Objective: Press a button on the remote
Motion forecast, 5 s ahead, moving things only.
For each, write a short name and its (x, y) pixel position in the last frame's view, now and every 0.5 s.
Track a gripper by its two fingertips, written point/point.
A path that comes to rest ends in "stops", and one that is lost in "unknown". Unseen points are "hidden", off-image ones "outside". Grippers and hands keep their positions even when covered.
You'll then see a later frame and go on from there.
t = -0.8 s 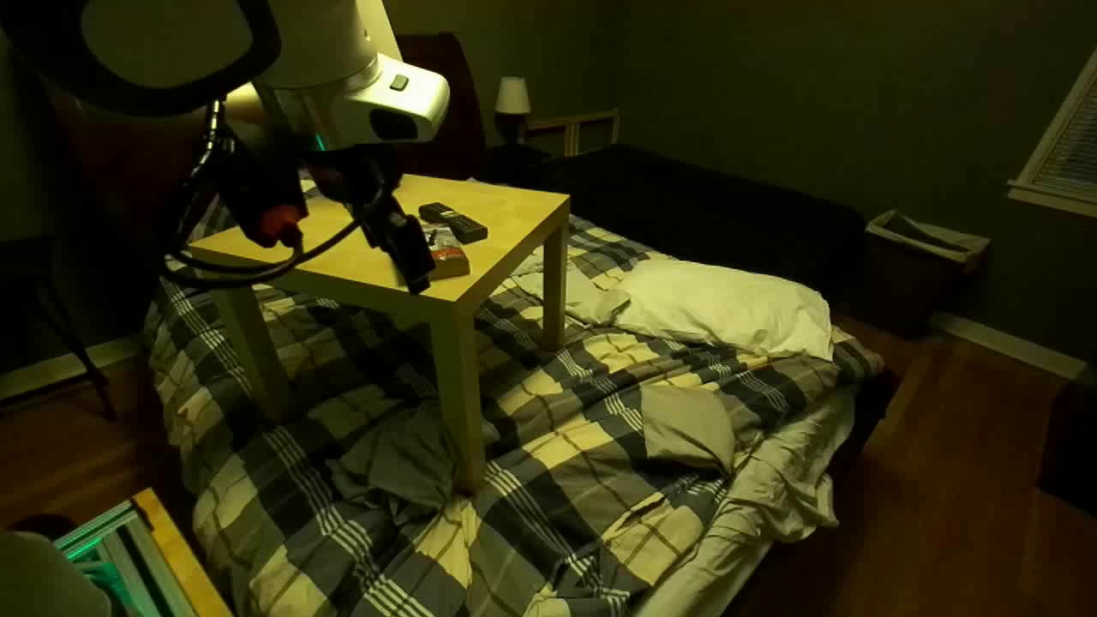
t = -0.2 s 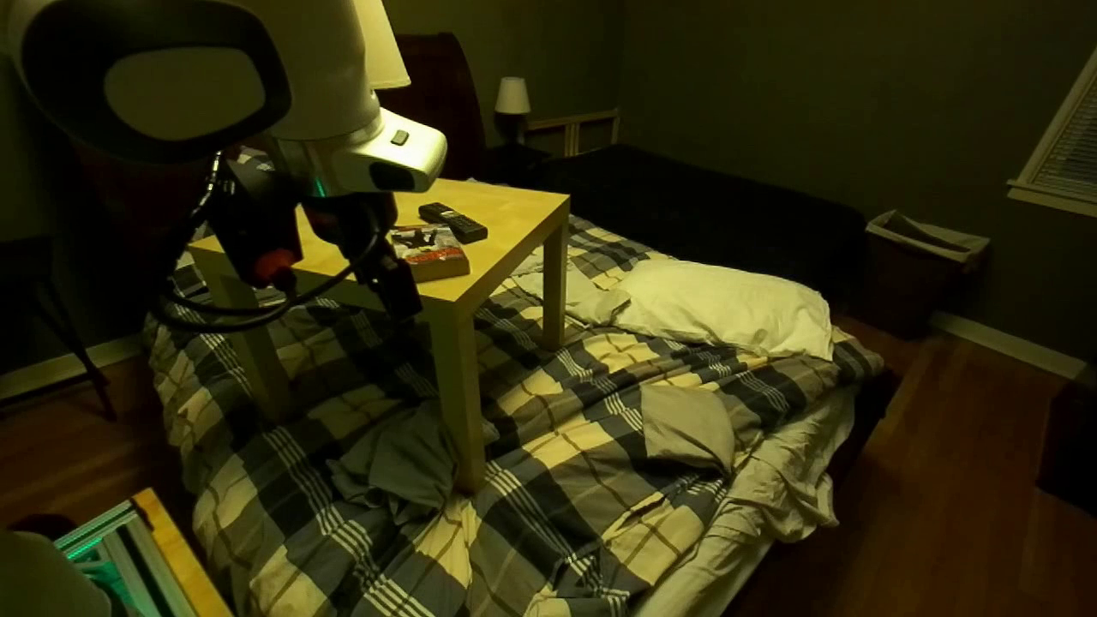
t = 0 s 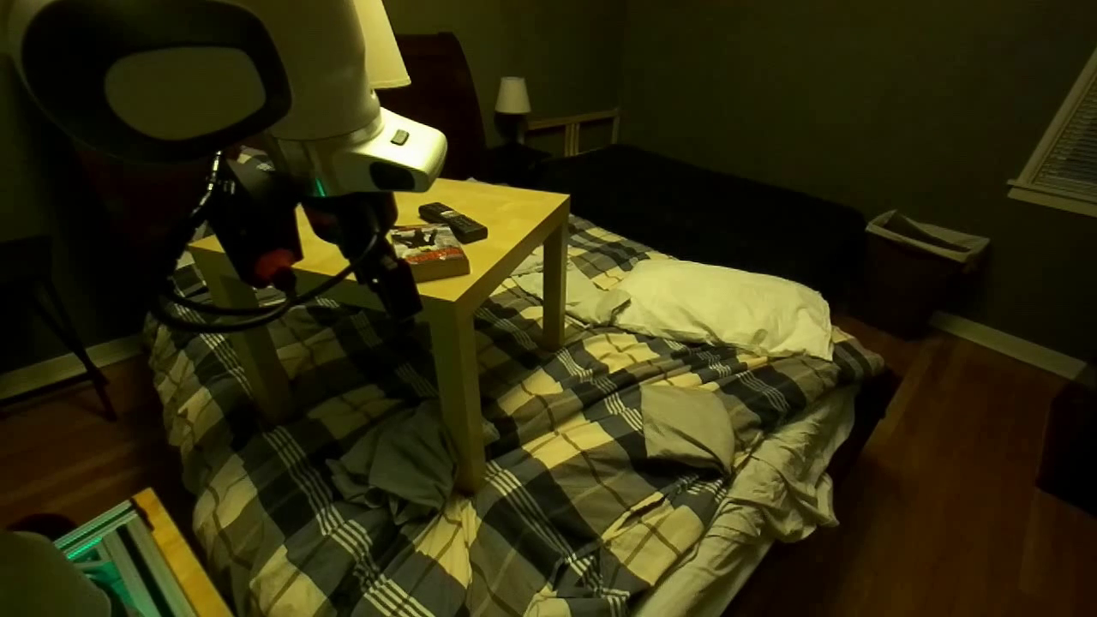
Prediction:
gripper: (407, 329)/(370, 285) (415, 276)/(372, 243) (407, 200)/(360, 184) (433, 170)/(387, 163) (435, 176)/(415, 175) (437, 183)/(437, 183) (455, 196)/(454, 196) (455, 206)/(455, 206) stops

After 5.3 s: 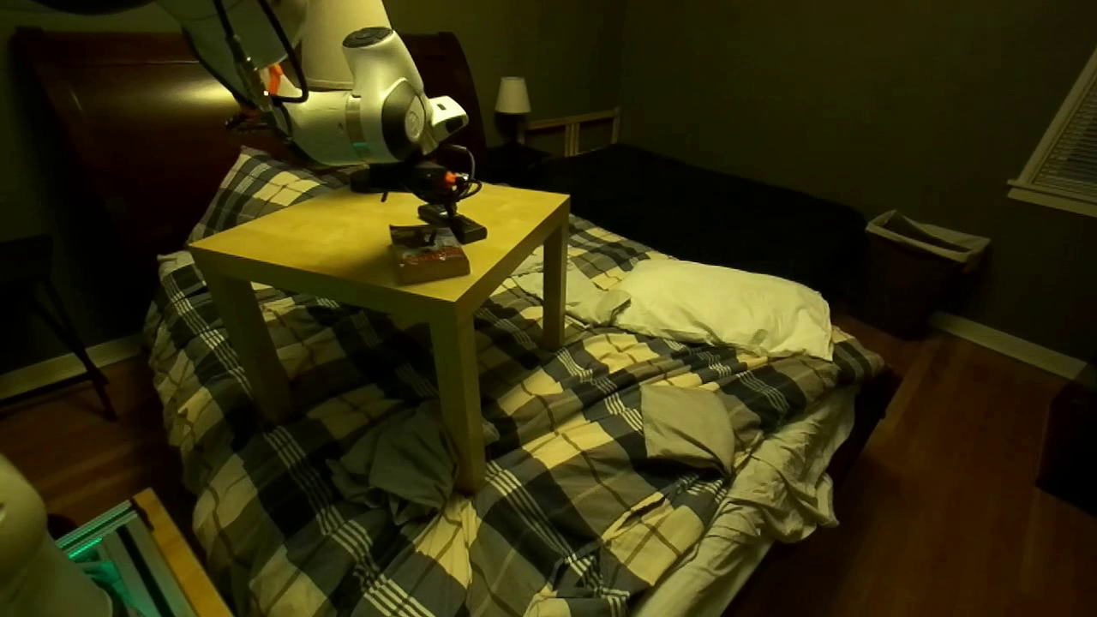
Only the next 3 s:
gripper: (453, 210)/(453, 210) (451, 209)/(451, 209) (451, 209)/(451, 209) (443, 201)/(443, 201) (431, 168)/(422, 169) (412, 143)/(374, 137) (361, 127)/(308, 106)

